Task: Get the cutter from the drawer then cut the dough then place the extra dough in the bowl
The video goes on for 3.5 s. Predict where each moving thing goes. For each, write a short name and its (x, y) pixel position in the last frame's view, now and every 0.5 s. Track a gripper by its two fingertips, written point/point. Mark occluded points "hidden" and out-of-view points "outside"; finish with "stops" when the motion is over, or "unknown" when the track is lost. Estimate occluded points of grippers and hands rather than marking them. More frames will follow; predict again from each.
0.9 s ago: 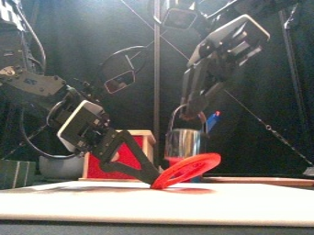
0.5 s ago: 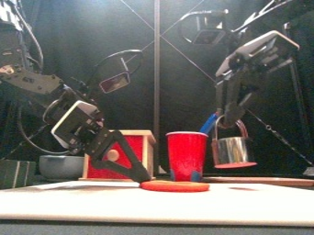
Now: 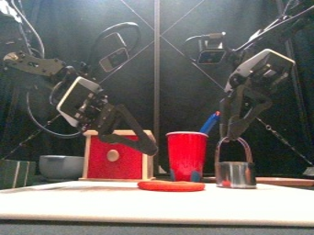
red dough ring: (171, 186) (171, 186) (171, 186) (171, 186) (170, 175) (162, 124) (122, 103) (82, 133)
left gripper: (152, 155)/(157, 150) (161, 166)/(168, 170) (160, 176)/(166, 177) (159, 185)/(164, 183) (157, 172)/(162, 170) (154, 110)/(159, 106) (117, 90)/(120, 87) (84, 113)/(88, 109)
right gripper: (232, 140)/(223, 141) (210, 122)/(204, 120) (209, 120)/(203, 119) (208, 120)/(202, 118) (210, 124)/(204, 122) (212, 126)/(207, 123) (212, 128)/(206, 125) (210, 130)/(205, 127)

